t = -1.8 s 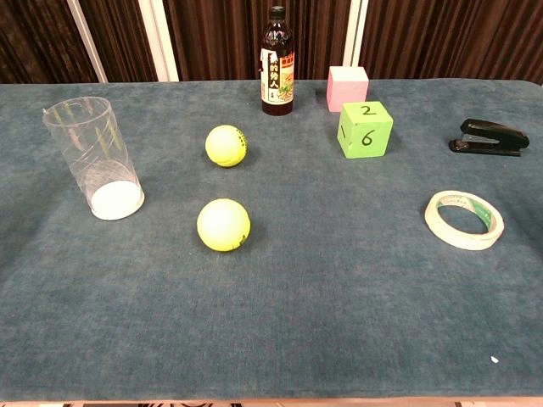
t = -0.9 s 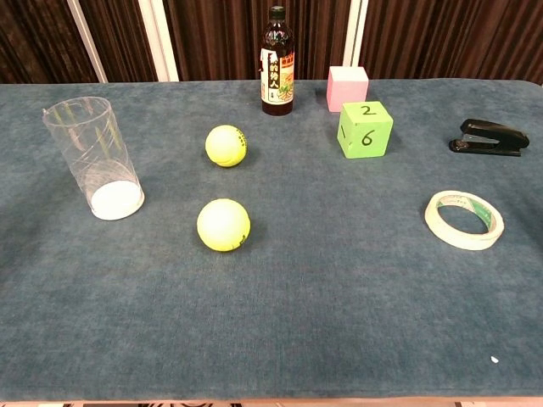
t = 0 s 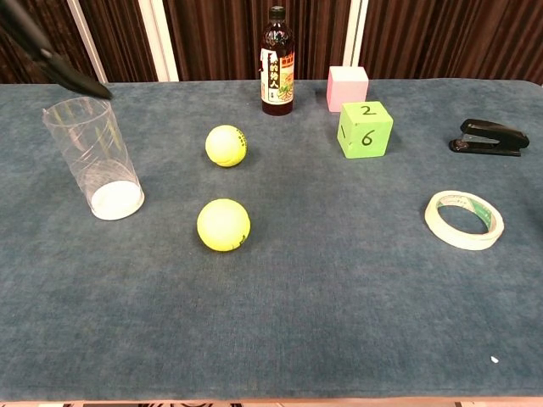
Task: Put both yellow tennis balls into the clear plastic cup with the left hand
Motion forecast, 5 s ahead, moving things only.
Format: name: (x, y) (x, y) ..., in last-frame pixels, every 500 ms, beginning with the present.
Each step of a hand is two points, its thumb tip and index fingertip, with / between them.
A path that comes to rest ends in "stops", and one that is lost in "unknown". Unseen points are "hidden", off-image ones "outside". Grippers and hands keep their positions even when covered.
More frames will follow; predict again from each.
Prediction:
yellow tennis ball: (223, 225) (223, 225) (223, 225) (223, 225) (225, 221) (233, 183) (171, 47) (49, 3) (37, 53) (72, 111) (93, 153)
left robot hand: (109, 95)/(148, 0) (165, 191)/(230, 105) (191, 248)/(259, 175) (200, 262)/(259, 202) (213, 255)/(257, 208) (229, 212)/(262, 174) (171, 81)/(207, 57) (56, 36)/(87, 7) (42, 86)/(76, 41) (49, 114)/(98, 59) (82, 86)/(114, 26)

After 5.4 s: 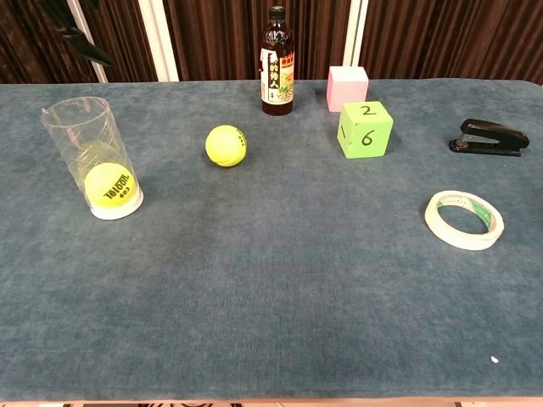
yellow tennis ball: (226, 146) (226, 146) (226, 146) (224, 146) (217, 132) (208, 70) (200, 0) hidden (30, 38) (43, 81) (70, 121)
left robot hand: (109, 63)/(127, 0) (175, 113)/(209, 54) (209, 152)/(236, 100) (227, 162)/(248, 123) (226, 142)/(238, 117) outside outside outside (30, 47)/(58, 17) (38, 88)/(71, 52) (45, 104)/(81, 60)

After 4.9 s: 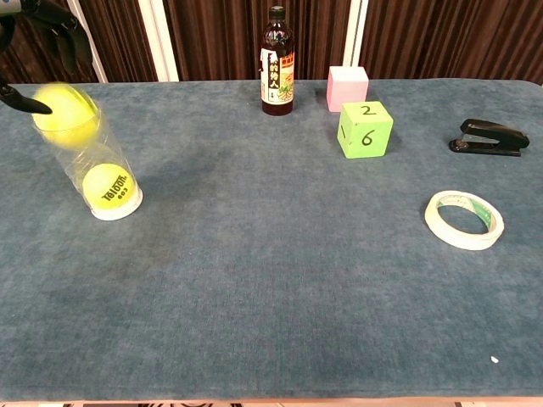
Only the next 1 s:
yellow tennis ball: (66, 116) (87, 142) (91, 148)
left robot hand: (49, 111)/(87, 71) (26, 78)/(60, 15) outside

